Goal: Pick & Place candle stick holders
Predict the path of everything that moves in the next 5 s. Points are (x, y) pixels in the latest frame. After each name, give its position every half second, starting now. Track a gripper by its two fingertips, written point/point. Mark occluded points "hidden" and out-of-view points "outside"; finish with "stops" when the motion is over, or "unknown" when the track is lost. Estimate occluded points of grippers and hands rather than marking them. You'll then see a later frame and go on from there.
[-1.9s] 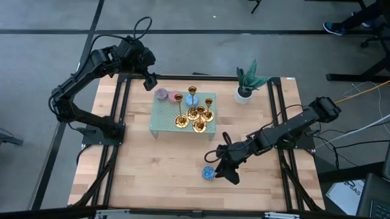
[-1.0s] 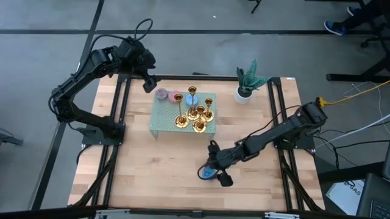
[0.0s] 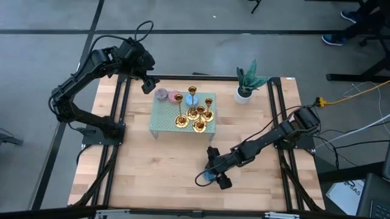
dark blue patterned candle: (209, 175) hidden hidden hidden (227, 137) (228, 114) (225, 83) (218, 71) (211, 67) (205, 63) (199, 58)
robot's left gripper: (153, 70)/(159, 81) (153, 70)/(159, 81) (153, 70)/(159, 81) (153, 70)/(159, 81) (153, 70)/(159, 81) (156, 66)/(160, 78) (172, 54)/(170, 70) (199, 62)/(196, 78) (201, 55)/(200, 72) (203, 58)/(203, 70) (200, 57)/(201, 66)
robot's right gripper: (210, 180)/(206, 168) (211, 179)/(208, 168) (213, 175)/(211, 168) (209, 163)/(209, 156) (215, 146)/(217, 139) (216, 118)/(220, 110) (222, 77)/(224, 68) (203, 73)/(202, 61) (199, 68)/(198, 56) (197, 66)/(197, 55) (196, 67)/(196, 49)

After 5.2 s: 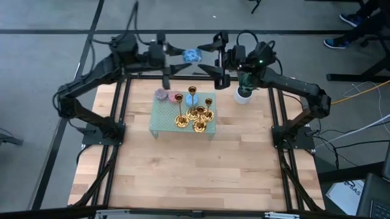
dark blue patterned candle: (192, 56) (188, 62) (198, 63) (211, 64) (222, 69) (220, 87) (216, 99) (212, 101) (211, 101) stops
robot's left gripper: (190, 53)/(191, 63) (184, 58)/(185, 68) (188, 61)/(188, 71) (184, 51)/(187, 66) (177, 46)/(181, 61) (176, 45)/(181, 60) (176, 44)/(181, 59) (176, 44)/(181, 59) (176, 44)/(181, 59) (176, 47)/(181, 61) (165, 78)/(167, 91)
robot's right gripper: (198, 64)/(198, 46) (192, 67)/(194, 51) (193, 70)/(193, 57) (201, 65)/(202, 54) (225, 73)/(227, 64) (222, 92)/(223, 86) (217, 102)/(217, 97) (214, 108)/(213, 102) (214, 106)/(214, 97) (221, 104)/(224, 95) (223, 110)/(225, 102)

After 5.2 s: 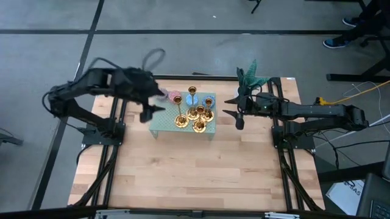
tall gold candlestick holder: (180, 113) (180, 113) (180, 113) (180, 113) (179, 112) (171, 109) (162, 109) stops
robot's left gripper: (164, 96)/(165, 108) (172, 105)/(173, 115) (175, 103)/(177, 112) (180, 104)/(181, 111) (181, 107)/(181, 108) (168, 100)/(168, 100) (161, 102)/(161, 102) (159, 101)/(160, 104) (150, 88)/(153, 95) (141, 68)/(146, 77) (148, 64)/(153, 73)
robot's right gripper: (223, 110)/(224, 102) (223, 110)/(224, 102) (223, 110)/(224, 102) (223, 109)/(225, 101) (223, 108)/(225, 100) (223, 108)/(225, 100) (223, 108)/(225, 100) (223, 107)/(225, 100) (223, 107)/(225, 100) (226, 102)/(229, 94) (210, 91)/(212, 82)

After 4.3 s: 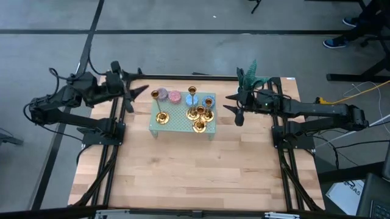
light blue candle: (192, 100) (192, 100) (192, 100) (192, 100) (192, 99) (191, 91) stops
tall gold candlestick holder: (193, 105) (193, 105) (193, 105) (193, 105) (193, 104) (189, 97) (184, 100) (177, 109) stops
robot's left gripper: (146, 76)/(149, 85) (145, 65)/(149, 74) (149, 64)/(154, 73) stops
robot's right gripper: (223, 106)/(226, 98) (221, 91)/(224, 83) (199, 94)/(201, 85) (193, 98)/(194, 89) (190, 94)/(191, 85) (186, 88)/(187, 83) (183, 87)/(184, 82) (175, 99)/(175, 93) stops

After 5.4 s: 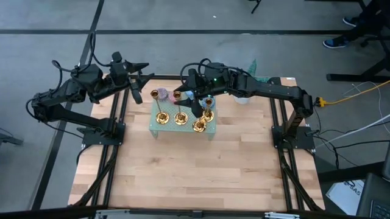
robot's right gripper: (175, 103)/(174, 92) (181, 96)/(180, 85) (195, 68)/(194, 63) (200, 68)/(200, 68) (196, 77)/(196, 77) (195, 79)/(195, 79) (193, 85)/(193, 85) (192, 91)/(192, 91) (197, 84)/(197, 84) (219, 93)/(219, 93) (217, 105)/(217, 105)

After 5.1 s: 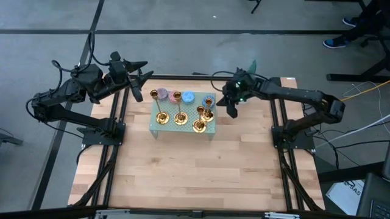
short gold candlestick holder: (200, 120) (200, 120) (200, 120) (200, 120) (200, 120) (200, 120) (200, 120) (199, 120) (197, 116) stops
robot's left gripper: (148, 63)/(153, 71) (149, 64)/(154, 72) (149, 64)/(154, 72) (149, 64)/(154, 72) (149, 64)/(154, 72) (138, 59)/(143, 68) (128, 62)/(132, 70) stops
robot's right gripper: (217, 105)/(217, 105) (212, 103)/(212, 103) (210, 99)/(210, 99) (221, 108)/(221, 107) (218, 122)/(217, 118) (213, 129)/(215, 125) (199, 139)/(201, 136) (203, 133)/(204, 133) (198, 123)/(198, 123) (198, 121)/(198, 121) (216, 119)/(216, 119)

